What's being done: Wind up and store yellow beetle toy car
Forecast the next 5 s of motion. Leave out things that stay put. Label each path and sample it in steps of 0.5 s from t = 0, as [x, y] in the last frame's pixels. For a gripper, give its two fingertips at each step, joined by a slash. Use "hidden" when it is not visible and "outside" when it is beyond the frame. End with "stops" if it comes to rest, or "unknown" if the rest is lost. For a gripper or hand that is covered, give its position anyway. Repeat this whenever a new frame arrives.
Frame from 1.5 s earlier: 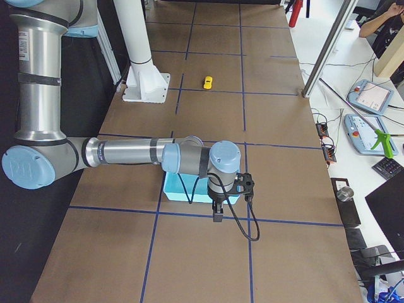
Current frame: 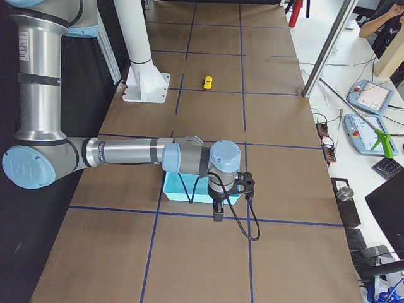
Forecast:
robot's left gripper: outside/[226, 3] outside/[227, 2] outside/[226, 4] [233, 1]/[228, 7] [236, 13]/[228, 18] [232, 28]/[222, 32] [220, 48]/[207, 50] [213, 64]/[199, 64] [214, 73]/[201, 72] [213, 80]/[200, 78] [212, 84]/[199, 83]

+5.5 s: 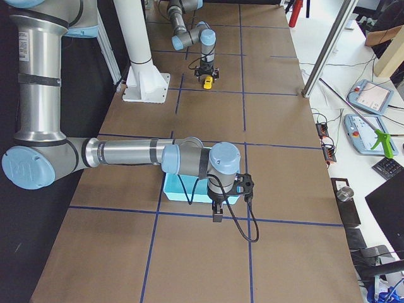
yellow beetle toy car: [208, 83] [208, 83] [208, 83] [209, 81] [211, 80] [214, 80] [217, 81] [218, 80] [219, 79] [220, 74] [221, 69]
robot's left gripper: [213, 86]/[200, 85] [214, 88]/[201, 87] [214, 89]/[202, 88] [213, 89]/[203, 88] [215, 86]/[208, 86] [218, 85]/[211, 85] [221, 88]/[214, 88] [222, 88]/[215, 88] [223, 87]/[215, 87] [223, 82]/[216, 82] [225, 76]/[217, 76]

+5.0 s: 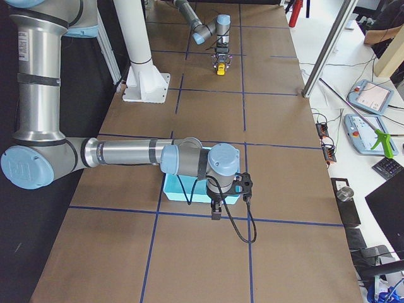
yellow beetle toy car: [221, 69] [220, 91] [218, 136] [218, 143] [218, 146] [218, 146] hidden hidden hidden hidden [218, 146]
robot's left gripper: [225, 76]/[217, 76] [228, 72]/[216, 71] [232, 67]/[220, 66] [236, 51]/[224, 51] [235, 35]/[223, 36] [240, 22]/[231, 25] [241, 15]/[234, 19] [235, 4]/[231, 9] outside/[229, 3] outside/[227, 1] outside/[225, 2]
robot's right gripper: [215, 192]/[215, 215] [215, 192]/[215, 215] [215, 192]/[215, 215] [215, 192]/[215, 215] [215, 192]/[215, 215] [216, 191]/[216, 214] [216, 190]/[217, 212] [216, 177]/[219, 199] [220, 160]/[227, 180] [221, 145]/[234, 157] [212, 140]/[228, 147]

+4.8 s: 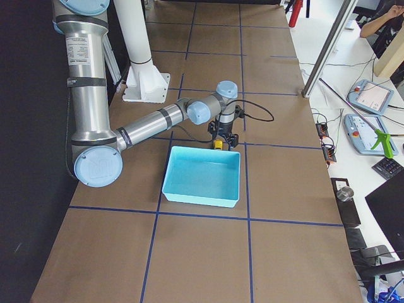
yellow beetle toy car: [218, 146] [218, 146] [218, 146] [218, 146] [218, 146] [218, 145] [219, 142] [220, 140] [220, 138] [210, 154] [203, 168]
robot's right gripper: [215, 141]/[229, 150] [209, 139]/[225, 144] [208, 142]/[225, 145] [210, 146]/[226, 149] [212, 146]/[228, 148] [214, 147]/[227, 150] [215, 147]/[223, 149] [217, 137]/[225, 139] [216, 135]/[225, 137] [207, 148]/[217, 149] [199, 169]/[209, 169]

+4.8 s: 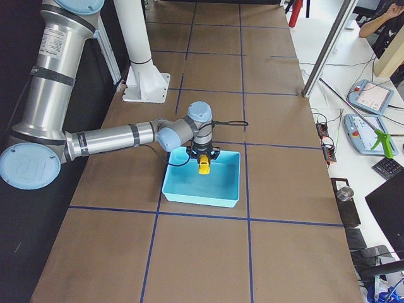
yellow beetle toy car: [204, 165] [202, 174] [202, 181] [202, 181] [203, 181] [203, 181] [203, 181] [203, 181] hidden hidden hidden
robot's right gripper: [200, 163]/[209, 163] [198, 178]/[208, 178] [197, 178]/[206, 178] [198, 179]/[207, 179] [197, 178]/[210, 178] [196, 164]/[215, 166] [199, 160]/[217, 168] [201, 172]/[209, 193] [201, 185]/[199, 208] [200, 194]/[196, 217] [201, 200]/[197, 224]

